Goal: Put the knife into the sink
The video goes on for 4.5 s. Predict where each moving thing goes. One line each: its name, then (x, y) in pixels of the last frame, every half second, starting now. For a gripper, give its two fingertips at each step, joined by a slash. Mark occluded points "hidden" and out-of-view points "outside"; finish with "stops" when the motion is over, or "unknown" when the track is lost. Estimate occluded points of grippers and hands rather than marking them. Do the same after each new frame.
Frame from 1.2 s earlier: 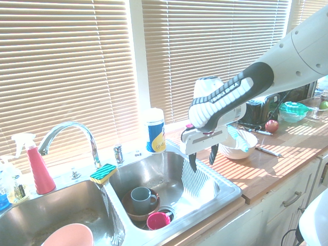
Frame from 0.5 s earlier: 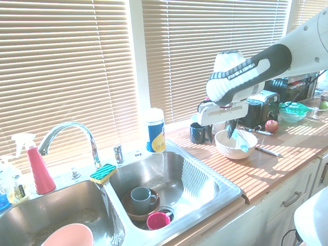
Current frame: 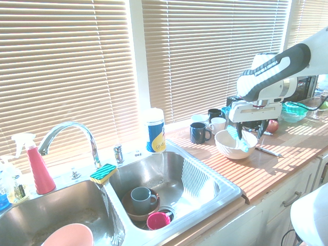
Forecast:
light blue knife: (238, 139) (238, 139) (238, 139) (237, 138) (235, 137) (228, 134) (198, 132) (169, 159) (173, 181) (178, 197)
robot gripper: (240, 139)/(258, 139) (236, 141)/(253, 140) (231, 143)/(249, 141) (232, 143)/(246, 141) (234, 143)/(243, 141) (229, 140)/(235, 138) (200, 138)/(206, 135) (174, 165)/(180, 159) (179, 186)/(184, 180) (185, 203)/(189, 196)

